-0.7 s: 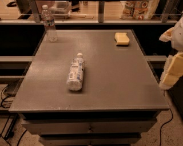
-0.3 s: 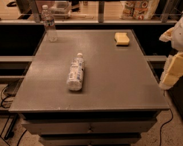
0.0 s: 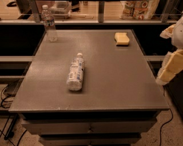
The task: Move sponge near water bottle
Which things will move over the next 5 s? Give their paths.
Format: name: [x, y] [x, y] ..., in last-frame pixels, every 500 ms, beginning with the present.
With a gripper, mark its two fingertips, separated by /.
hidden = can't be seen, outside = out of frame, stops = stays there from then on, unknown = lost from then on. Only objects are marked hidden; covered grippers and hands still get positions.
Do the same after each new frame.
robot gripper with yellow fingers: [160, 84]/[158, 81] [149, 68]/[147, 66] [142, 61]/[140, 59] [136, 59]/[135, 57] [128, 56]/[127, 54] [121, 52]/[120, 50] [118, 50]/[117, 48] [115, 48]/[114, 47] [111, 45]/[111, 43] [110, 43]/[110, 41] [110, 41]/[110, 40]

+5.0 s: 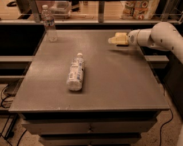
yellow sponge: [122, 39] [121, 39] [120, 38] [116, 34] [106, 31] [97, 31] [91, 31] [85, 32] [78, 33] [70, 34] [64, 36]
robot gripper with yellow fingers: [110, 41]/[110, 40] [112, 41]/[112, 39] [114, 41]/[114, 38] [113, 37]/[110, 33] [103, 35]/[100, 30] [95, 34]/[91, 29] [89, 35]/[85, 30] [84, 35]/[79, 30] [77, 36]/[72, 31] [69, 38]/[64, 32] [62, 39]/[58, 33]

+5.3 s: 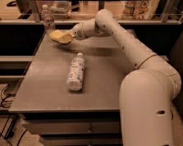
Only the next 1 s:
yellow sponge: [60, 37] [61, 38] [64, 41]
robot gripper with yellow fingers: [59, 40]/[54, 34] [59, 42]/[55, 37] [60, 45]/[58, 43]

